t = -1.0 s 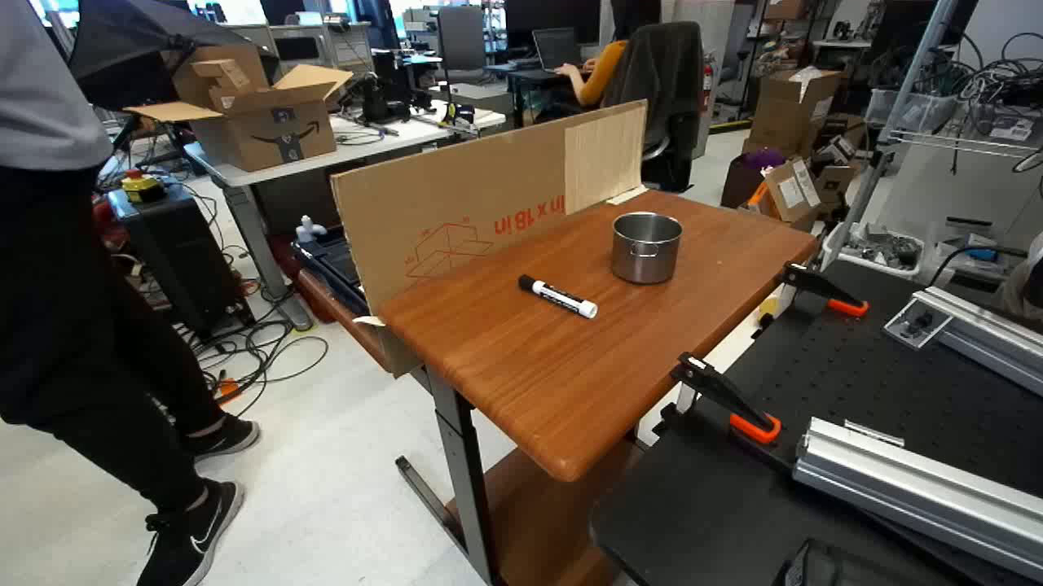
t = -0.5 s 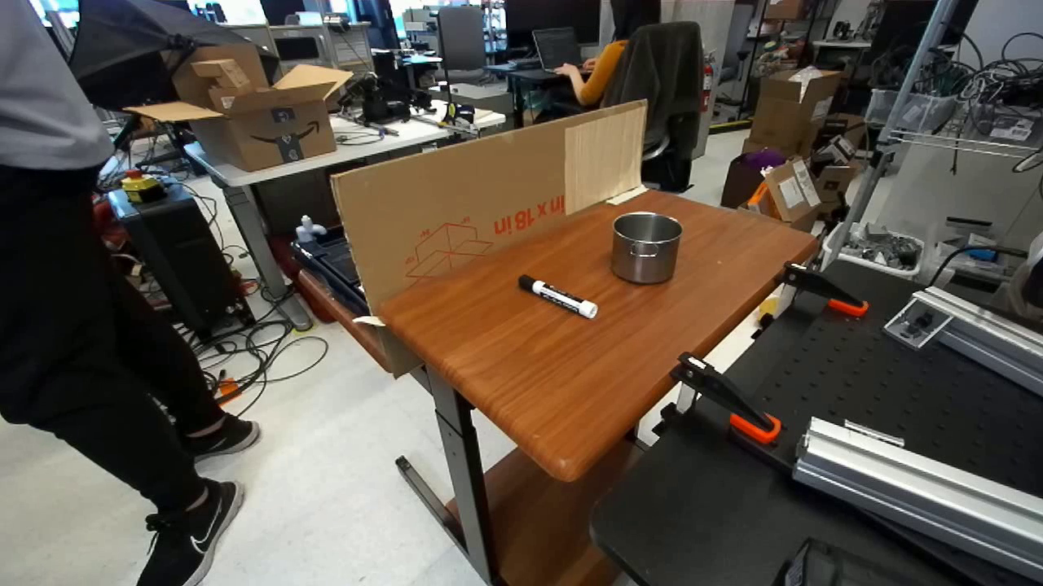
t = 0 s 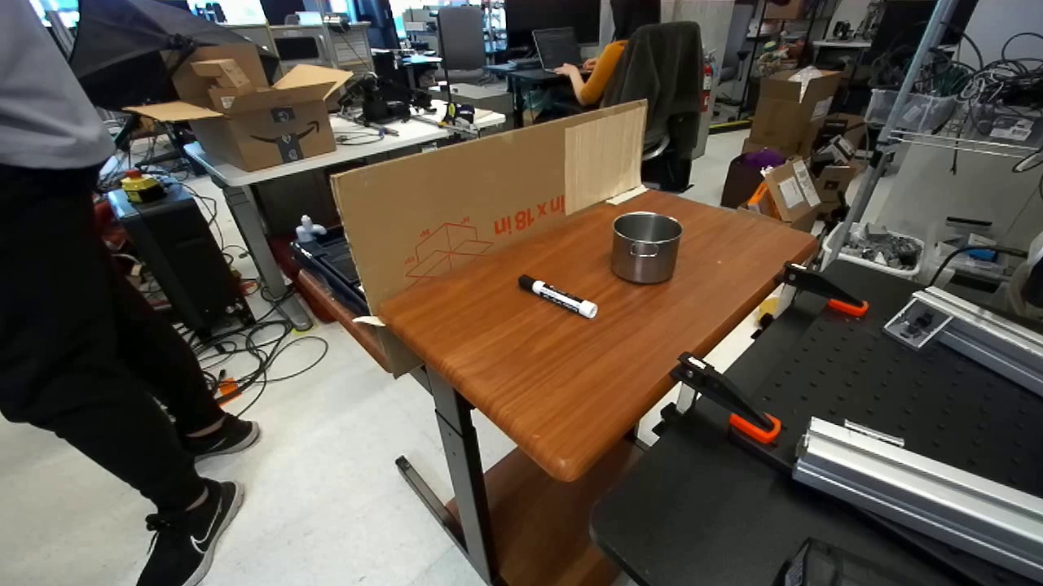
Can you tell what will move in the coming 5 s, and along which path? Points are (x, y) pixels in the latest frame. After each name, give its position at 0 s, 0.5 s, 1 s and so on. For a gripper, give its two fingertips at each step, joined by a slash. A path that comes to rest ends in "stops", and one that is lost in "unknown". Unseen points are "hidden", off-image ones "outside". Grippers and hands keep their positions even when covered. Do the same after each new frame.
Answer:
black and white marker: (557, 296) (557, 296) (557, 296) (557, 296) (557, 296) (557, 296) (557, 296) (557, 296) (558, 296) (553, 282) (563, 218)
gripper: outside (749, 30)/(683, 43) (652, 92)/(592, 113) (593, 159)/(537, 185) (579, 221)/(529, 251) (571, 248)/(523, 280) (572, 262)/(527, 296) (564, 276)/(524, 308) (549, 286)/(534, 298) (543, 276)/(532, 285) (549, 206)/(537, 214)

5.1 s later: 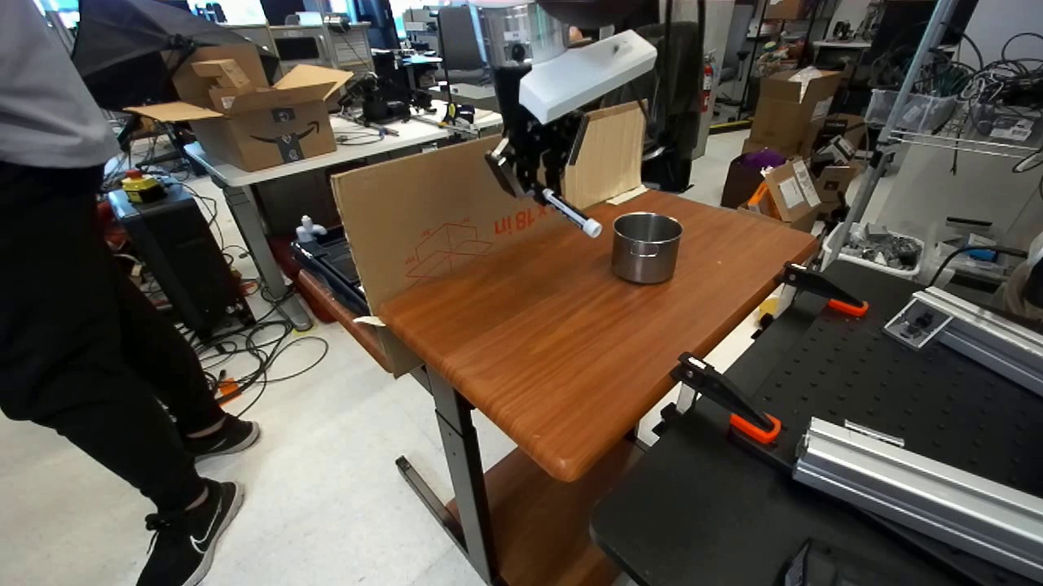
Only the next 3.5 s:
black and white marker: (566, 208) (605, 173) (632, 170) (642, 198) (642, 216) (640, 221) (639, 226) (637, 230)
gripper: (553, 197)/(541, 205) (596, 154)/(581, 161) (628, 148)/(613, 153) (641, 175)/(625, 179) (641, 195)/(626, 200) (650, 191)/(605, 205) (656, 185)/(595, 205) (643, 158)/(581, 176)

